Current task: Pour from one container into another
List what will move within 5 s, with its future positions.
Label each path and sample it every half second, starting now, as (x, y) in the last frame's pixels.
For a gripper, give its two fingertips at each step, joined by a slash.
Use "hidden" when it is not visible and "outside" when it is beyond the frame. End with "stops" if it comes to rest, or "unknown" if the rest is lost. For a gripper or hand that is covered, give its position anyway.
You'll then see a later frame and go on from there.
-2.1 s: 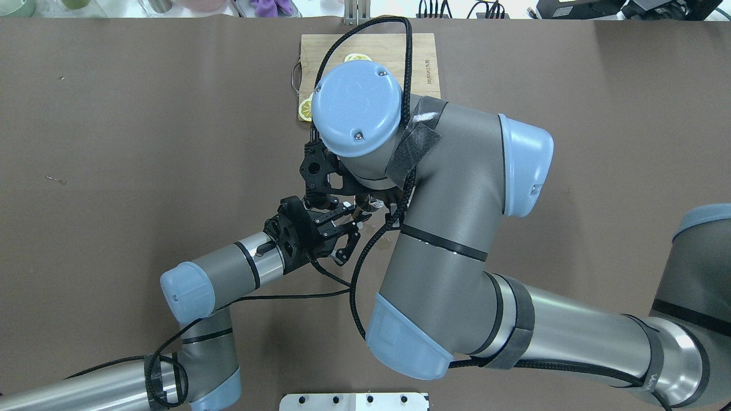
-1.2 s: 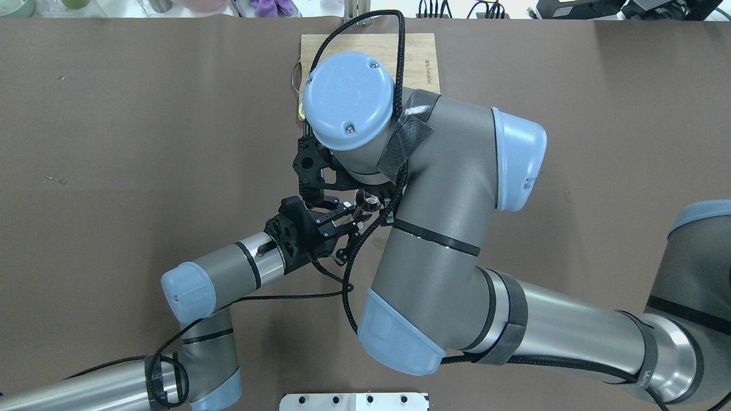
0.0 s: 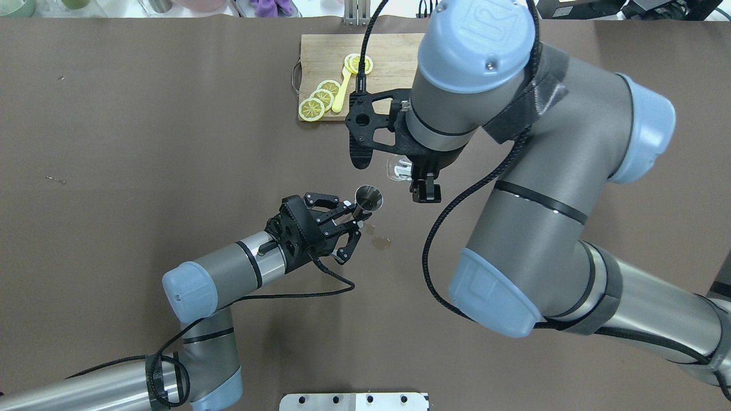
steel double-cone jigger: (368, 201) (366, 200) (359, 194) (352, 189) (350, 185) (347, 181) (325, 162) (290, 146) (243, 140) (197, 135) (172, 146)
small clear glass cup: (401, 169) (445, 144) (497, 130) (544, 119) (576, 116) (600, 110) (604, 110) (604, 120) (596, 141) (588, 161) (588, 170)
robot's left gripper: (366, 205)/(372, 213) (364, 200)/(370, 209) (357, 192)/(362, 201) (353, 193)/(359, 202) (351, 190)/(357, 199) (348, 183)/(354, 192) (335, 170)/(341, 178) (290, 143)/(296, 152) (247, 128)/(254, 136) (203, 133)/(210, 141) (167, 151)/(174, 159)
robot's right gripper: (416, 188)/(415, 159) (453, 168)/(452, 139) (492, 152)/(492, 124) (542, 143)/(543, 116) (576, 134)/(577, 108) (586, 130)/(591, 107) (590, 120)/(599, 99) (583, 134)/(594, 115) (570, 158)/(580, 140) (568, 171)/(578, 154) (571, 179)/(580, 162)

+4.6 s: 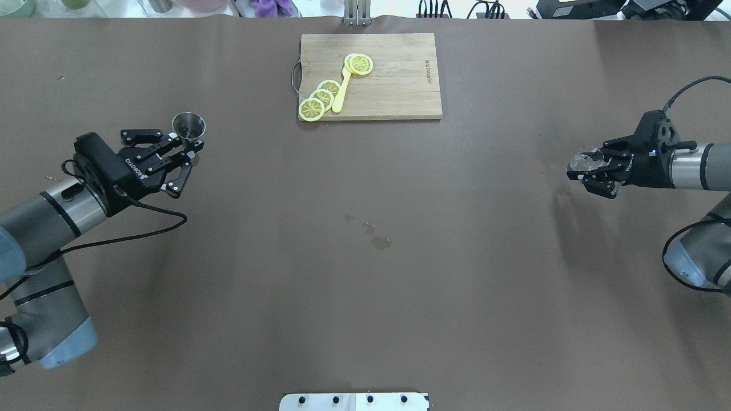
steel double-cone jigger: (190, 135) (169, 148) (149, 160) (139, 156) (118, 171) (110, 177) (101, 175) (83, 170) (76, 175) (75, 179) (77, 181)
small clear glass cup: (587, 164) (588, 171) (589, 177) (587, 181) stops
robot's left gripper: (197, 135)/(204, 143) (163, 153)/(170, 161) (160, 161)/(167, 169) (150, 151)/(158, 158) (127, 168)/(137, 172) (121, 174)/(130, 177) (113, 169)/(122, 170) (91, 167)/(100, 165) (85, 173)/(94, 171) stops
robot's right gripper: (569, 172)/(578, 155) (572, 180)/(580, 163) (573, 185)/(581, 169) (571, 188)/(580, 172) (570, 191)/(578, 174) (569, 192)/(577, 176) (568, 193)/(576, 177) (568, 193)/(577, 177) (567, 195)/(578, 173) (567, 195)/(580, 169) (573, 180)/(589, 149)

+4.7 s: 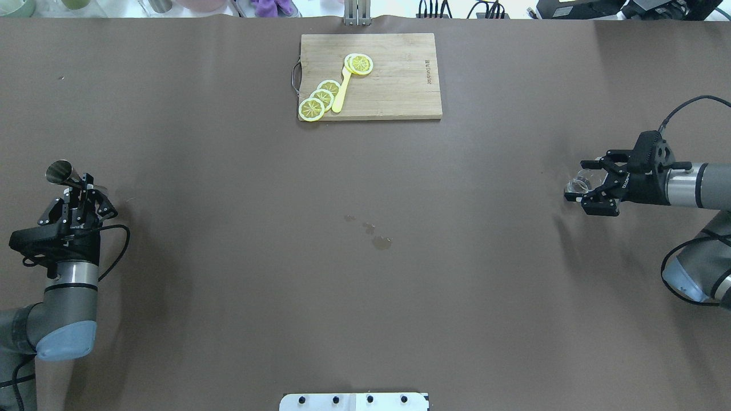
steel double-cone jigger: (74, 180) (79, 181) (84, 182) (89, 183) (92, 185) stops
robot's left gripper: (80, 177)/(90, 175) (83, 176)/(92, 174) (88, 177)/(98, 175) (92, 177)/(102, 175) (91, 177)/(102, 175) (82, 180)/(110, 175) (74, 186)/(118, 178) (74, 186)/(119, 178) (79, 194)/(124, 188) (73, 200)/(119, 196) (61, 205)/(108, 200)
robot's right gripper: (567, 193)/(581, 163) (581, 168)/(600, 135) (597, 139)/(621, 107) (612, 132)/(643, 106) (657, 126)/(697, 107) (700, 131)/outside outside outside outside outside outside

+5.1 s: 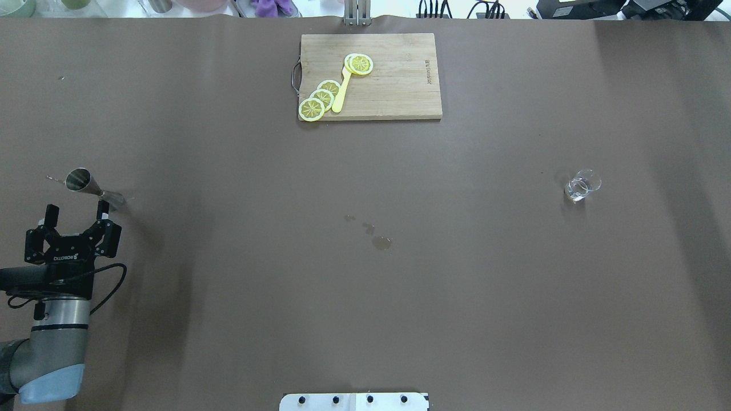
robot's left gripper: (56, 204)/(104, 200) (49, 195)/(100, 191) (79, 165)/(134, 164) (144, 85)/(200, 94) (170, 79)/(221, 93) (129, 98)/(177, 109) (54, 109)/(101, 117) outside outside outside outside

